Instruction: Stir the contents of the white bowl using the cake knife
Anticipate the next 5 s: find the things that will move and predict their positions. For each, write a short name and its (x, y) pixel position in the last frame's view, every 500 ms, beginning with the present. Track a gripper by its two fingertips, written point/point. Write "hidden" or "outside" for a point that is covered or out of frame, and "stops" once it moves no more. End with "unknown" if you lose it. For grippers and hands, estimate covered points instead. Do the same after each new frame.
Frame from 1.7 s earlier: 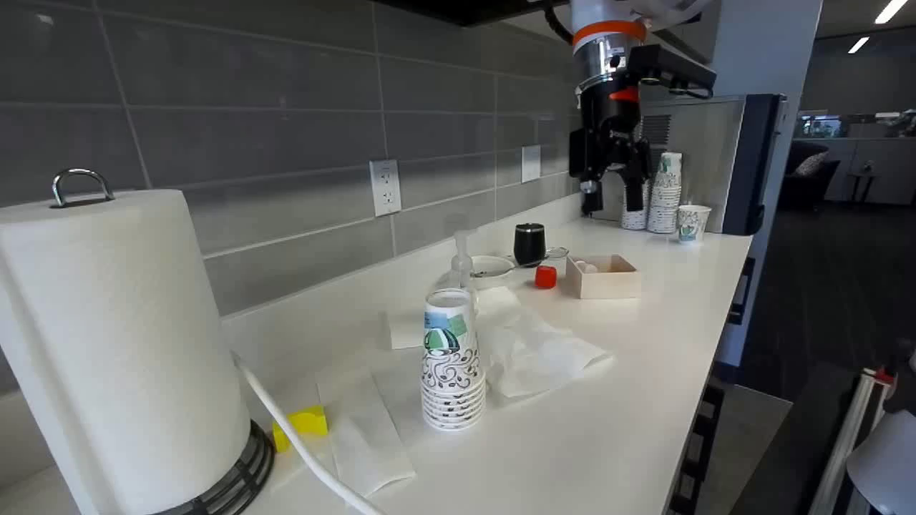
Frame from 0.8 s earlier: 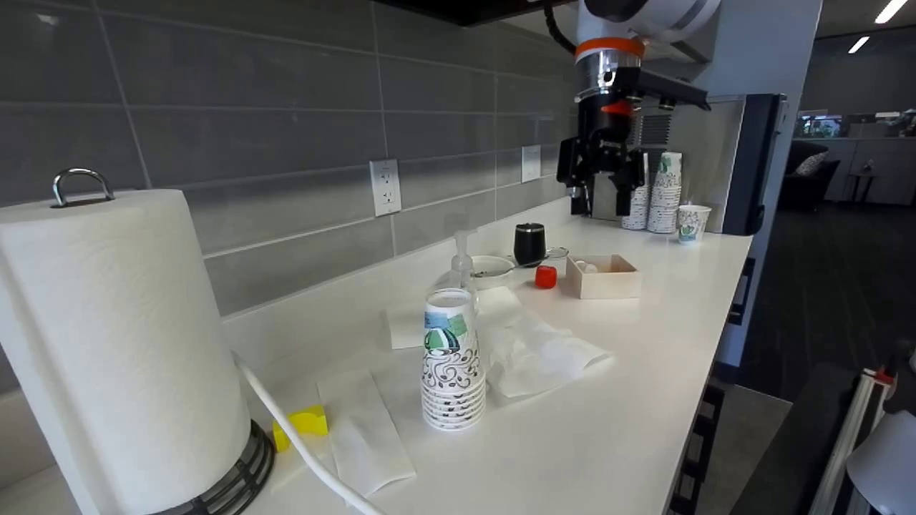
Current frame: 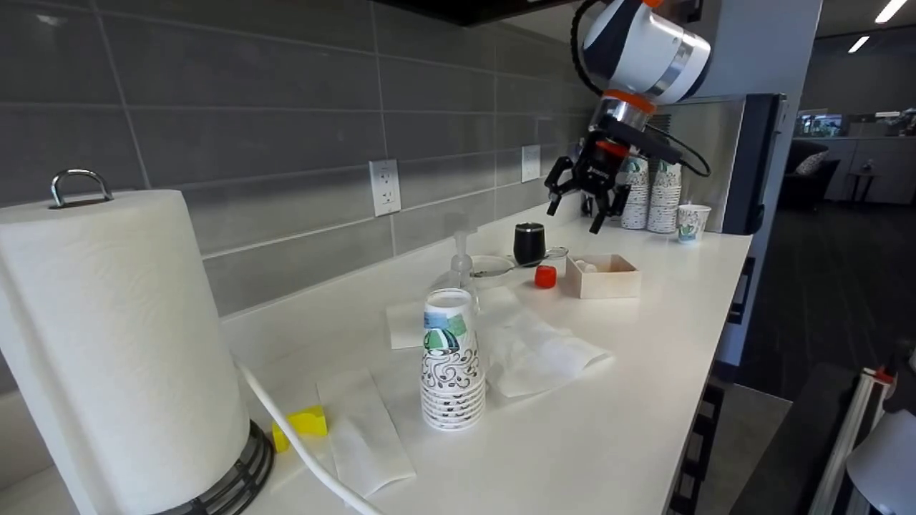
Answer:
silver cake knife: (515, 266) (515, 266) (515, 266) (515, 266) (515, 266) (519, 262) (520, 252) stops
gripper: (592, 233)/(553, 217) (575, 239)/(540, 221) (564, 252)/(531, 235) (553, 266)/(521, 250) (544, 271)/(523, 261) (534, 266)/(531, 265) (531, 256)/(529, 256) (529, 239)/(527, 238) (536, 241)/(535, 240) (533, 247)/(531, 246) (525, 247)/(523, 246)

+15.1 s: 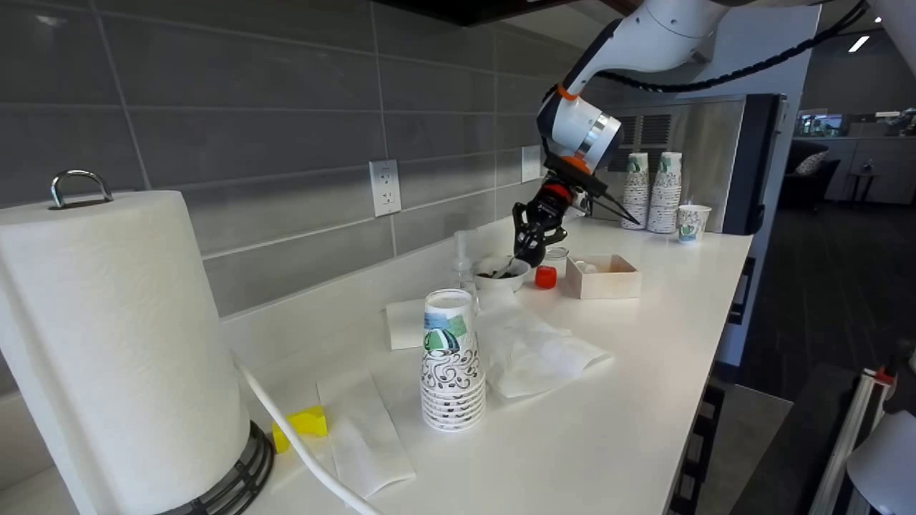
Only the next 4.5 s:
silver cake knife: (515, 255) (512, 264) (509, 274) (507, 284) (504, 291) stops
gripper: (523, 254)/(521, 253) (519, 254)/(517, 253) (515, 268)/(513, 267) (514, 286)/(513, 285) (526, 291)/(507, 283) (538, 284)/(501, 268) (553, 275)/(514, 263) (565, 264)/(526, 255) (578, 260)/(537, 256) (582, 253)/(541, 251)

